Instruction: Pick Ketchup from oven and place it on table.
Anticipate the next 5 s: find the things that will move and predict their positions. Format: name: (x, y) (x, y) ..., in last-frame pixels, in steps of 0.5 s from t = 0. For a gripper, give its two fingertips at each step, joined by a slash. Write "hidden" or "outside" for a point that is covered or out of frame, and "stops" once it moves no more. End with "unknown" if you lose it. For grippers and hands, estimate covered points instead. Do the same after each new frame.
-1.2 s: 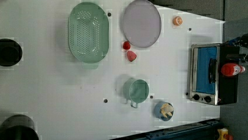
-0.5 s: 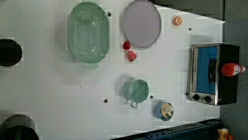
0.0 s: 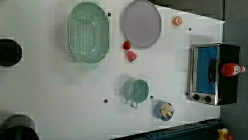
red ketchup bottle: (232, 70) (232, 70) (232, 70) (232, 69) (235, 68) (243, 67) (246, 58) (241, 48) (197, 56) (182, 65) (170, 70)
black robot gripper: outside outside outside (233, 59)/(234, 76) (233, 61)/(233, 75) (241, 61)/(241, 75) outside outside (184, 57)/(200, 69) (171, 65)/(183, 75) (160, 69)/(171, 79)

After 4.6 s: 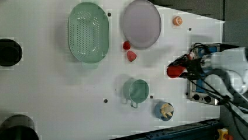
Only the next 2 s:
red ketchup bottle: (179, 67) (167, 71) (166, 72) (164, 72) (163, 73)
black robot gripper: (168, 66)/(180, 76) (158, 69)/(169, 79) (186, 61)/(193, 74) (214, 52)/(218, 70) (237, 44)/(238, 66)

